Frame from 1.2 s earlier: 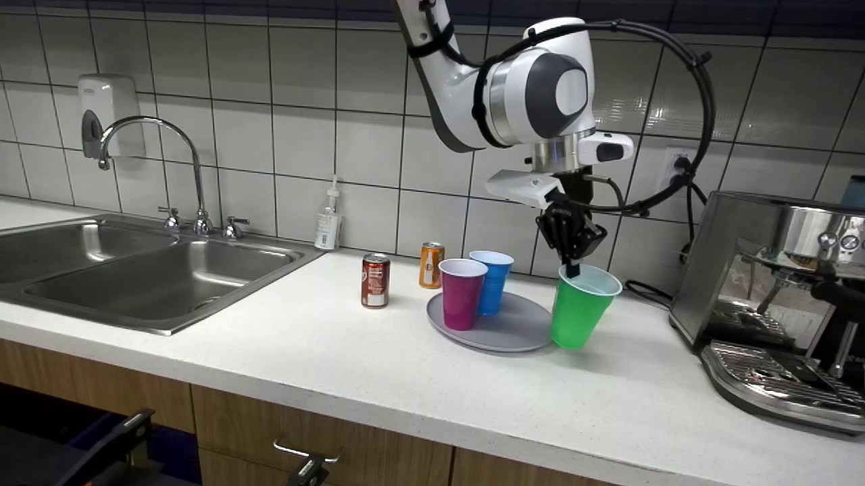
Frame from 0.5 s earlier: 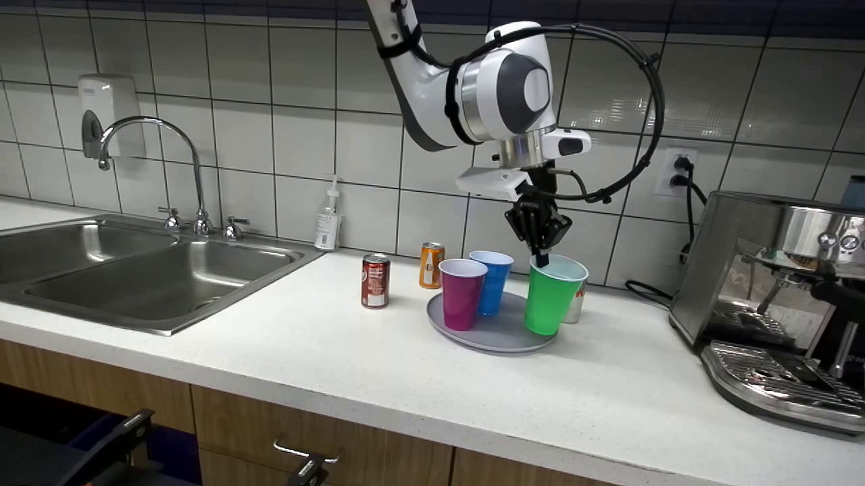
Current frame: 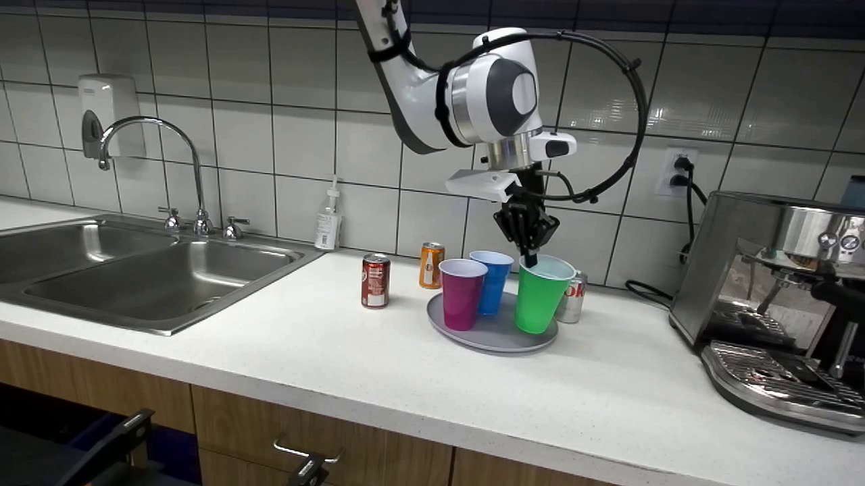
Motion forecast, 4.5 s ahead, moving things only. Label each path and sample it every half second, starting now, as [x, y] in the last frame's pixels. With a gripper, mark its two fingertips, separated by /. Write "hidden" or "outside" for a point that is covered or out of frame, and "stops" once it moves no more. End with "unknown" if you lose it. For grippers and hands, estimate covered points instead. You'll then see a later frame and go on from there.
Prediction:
green plastic cup: [542, 293] [534, 299] [529, 305] [525, 308] [522, 309] stops
gripper: [531, 266]/[529, 266] [525, 272]/[523, 271] [520, 279]/[518, 278] [516, 283]/[514, 282] [525, 286]/[506, 280] [535, 278]/[498, 268] [536, 266]/[499, 256] [522, 252]/[485, 243] [496, 247]/[458, 237] [468, 242]/[428, 232]

